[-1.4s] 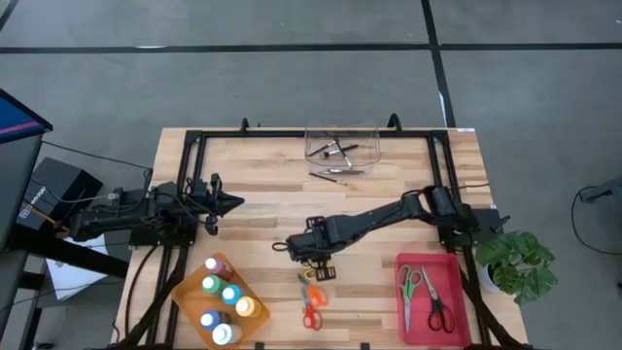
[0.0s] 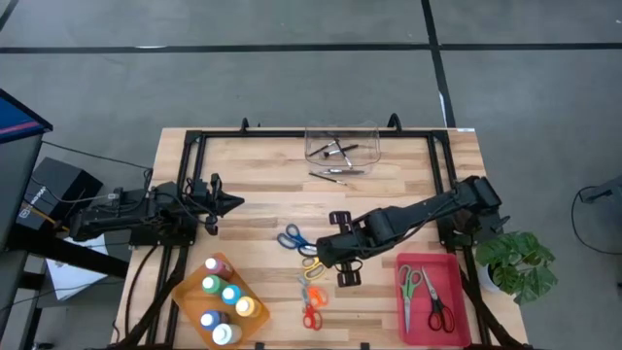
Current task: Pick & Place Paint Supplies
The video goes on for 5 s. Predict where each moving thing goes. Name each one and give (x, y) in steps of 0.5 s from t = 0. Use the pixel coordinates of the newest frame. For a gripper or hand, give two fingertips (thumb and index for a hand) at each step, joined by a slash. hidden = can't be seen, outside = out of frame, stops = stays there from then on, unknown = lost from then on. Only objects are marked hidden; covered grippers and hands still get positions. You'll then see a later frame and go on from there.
robot's right gripper: (330, 252)/(330, 252) (337, 253)/(337, 253) (326, 241)/(326, 236) (310, 234)/(313, 219) (312, 239)/(315, 225) (310, 247)/(313, 233) (308, 249)/(310, 235) (312, 251)/(314, 241) stops

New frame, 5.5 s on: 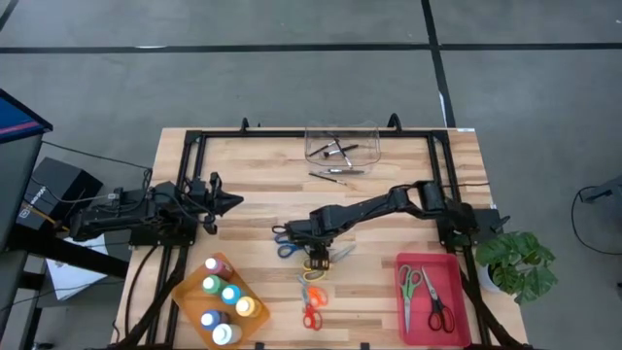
blue-handled scissors: (302, 241) (302, 240) (304, 243) (304, 244) (306, 244) hidden hidden hidden hidden hidden (328, 231)
robot's right gripper: (316, 254)/(317, 241) (321, 244)/(321, 243) (321, 243)/(321, 243) (311, 250)/(311, 247) (286, 262)/(285, 250) (299, 257)/(299, 250) (306, 247)/(306, 247) (325, 246)/(325, 240) (323, 251)/(323, 239) (327, 243)/(327, 242) (327, 243)/(327, 242)

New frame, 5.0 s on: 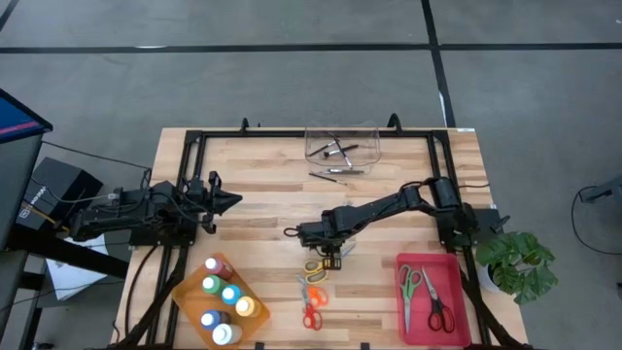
blue-handled scissors: (328, 231) (326, 227) (334, 265) (384, 292) (416, 299) (423, 298) (423, 298) (425, 300) (428, 302) stops
robot's right gripper: (327, 243)/(327, 242) (326, 245)/(326, 244) (335, 284)/(335, 283) (385, 324)/(385, 322) (423, 329)/(423, 328) (431, 336)/(431, 335) (432, 333)/(432, 331) (432, 334)/(431, 329) (430, 328)/(429, 323) (426, 327)/(426, 322) (400, 337)/(400, 332)

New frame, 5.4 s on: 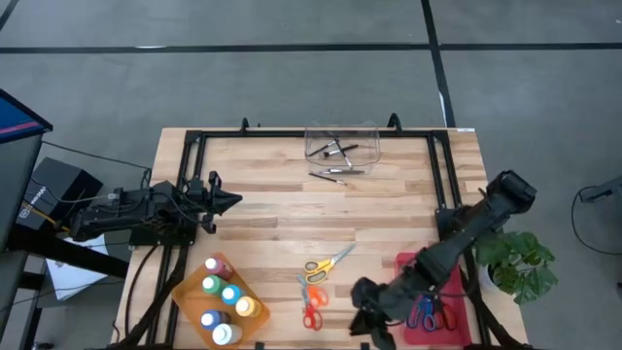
human hand: outside outside (345, 317)/(334, 305) (343, 317)/(336, 312) (330, 331)/(321, 319) outside outside outside outside outside outside
robot's right gripper: (353, 336)/(352, 331) (338, 321)/(337, 316) (340, 314)/(338, 309) (340, 315)/(338, 310) (338, 310)/(336, 306) (326, 263)/(325, 257) (332, 270)/(326, 254) (336, 262)/(333, 254) (334, 259)/(333, 257) stops

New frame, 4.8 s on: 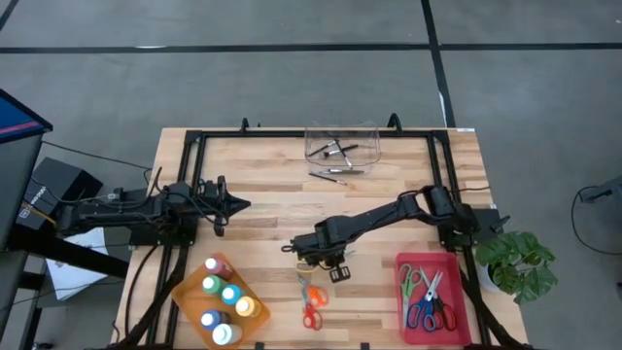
yellow-handled scissors: (321, 260) (326, 254) hidden (420, 280) stops
robot's right gripper: (330, 259)/(329, 256) (342, 257)/(341, 254) (387, 270)/(388, 267) (433, 286)/(435, 285) (431, 299)/(434, 298) (425, 301)/(428, 301) (424, 298)/(428, 297) (420, 300)/(429, 298) (419, 307)/(431, 302) (369, 230)/(376, 222) (351, 203)/(357, 195)

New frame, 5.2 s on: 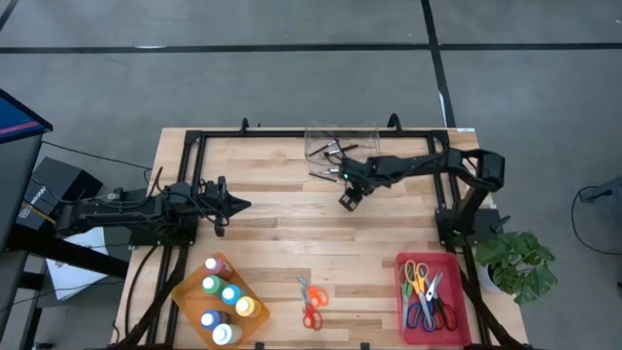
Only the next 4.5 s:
thin black paintbrush: (328, 179) (328, 179) (328, 179) (328, 179) (328, 179) (326, 178) (321, 190) (314, 197) (309, 201) (302, 204)
robot's right gripper: (349, 195)/(355, 188) (339, 194)/(344, 187) (338, 204)/(342, 197) (346, 193)/(346, 193) (346, 181)/(346, 181) (340, 182)/(340, 182) (337, 205)/(337, 205) (321, 211)/(324, 206) (314, 217)/(321, 208) (315, 217)/(316, 216)

